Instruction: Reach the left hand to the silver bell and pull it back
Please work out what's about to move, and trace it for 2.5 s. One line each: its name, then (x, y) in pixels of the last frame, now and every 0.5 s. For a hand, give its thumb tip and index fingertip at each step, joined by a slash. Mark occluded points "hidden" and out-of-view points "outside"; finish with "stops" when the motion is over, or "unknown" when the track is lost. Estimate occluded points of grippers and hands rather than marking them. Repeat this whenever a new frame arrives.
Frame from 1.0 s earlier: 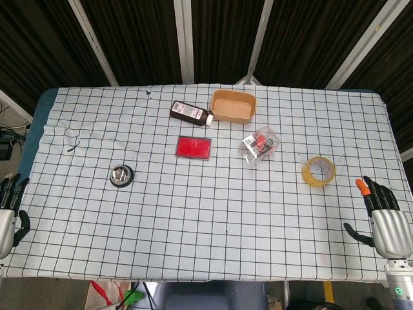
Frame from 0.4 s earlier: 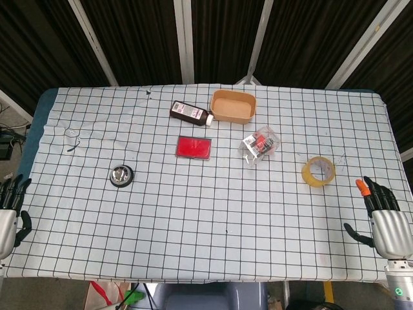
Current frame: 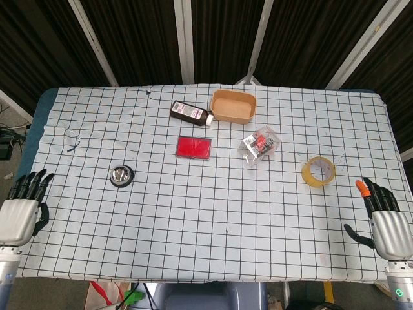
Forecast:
left robot hand: (44, 204)/(53, 174) (90, 181)/(102, 159) (117, 179)/(128, 160) (123, 181)/(135, 161) (98, 185)/(110, 162) (61, 199)/(71, 170)

